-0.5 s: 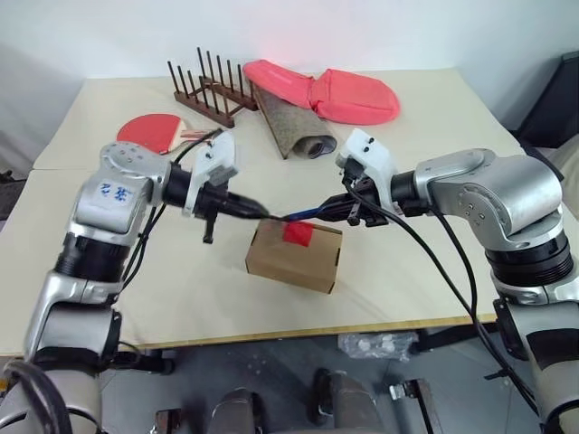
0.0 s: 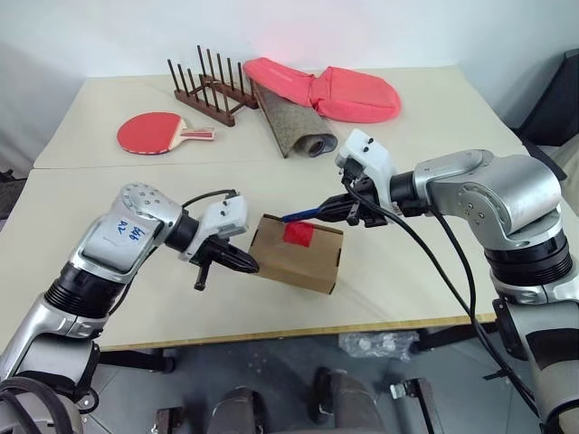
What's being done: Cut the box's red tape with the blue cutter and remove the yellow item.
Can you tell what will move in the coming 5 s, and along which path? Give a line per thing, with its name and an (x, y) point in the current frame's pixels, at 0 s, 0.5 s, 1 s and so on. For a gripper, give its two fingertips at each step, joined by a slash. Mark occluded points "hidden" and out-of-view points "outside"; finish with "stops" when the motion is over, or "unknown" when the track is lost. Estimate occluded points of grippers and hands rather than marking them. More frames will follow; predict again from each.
cardboard box with red tape: (295, 255) (284, 255) (274, 254) (263, 260) (260, 263) (260, 263) (264, 263) (265, 263) (265, 263) (268, 261) (272, 260)
blue cutter: (308, 213) (311, 216) (315, 219) (308, 220) (301, 220) (300, 221) (305, 227) (310, 240) (318, 262) (342, 255) (387, 185)
left gripper: (260, 267)/(257, 270) (264, 237)/(261, 241) (268, 208)/(266, 211) (263, 225)/(262, 229) (255, 233)/(253, 237) (257, 233)/(255, 237) (262, 233)/(260, 236) (265, 231)/(264, 235) (267, 230)/(265, 233) (269, 227)/(267, 231) (273, 225)/(271, 229)
right gripper: (319, 208)/(316, 215) (322, 210)/(319, 218) (324, 213)/(322, 221) (317, 214)/(315, 222) (311, 215)/(308, 222) (308, 216)/(305, 223) (316, 223)/(310, 231) (325, 237)/(317, 248) (335, 259)/(327, 270) (363, 247)/(353, 262) (404, 188)/(394, 196)

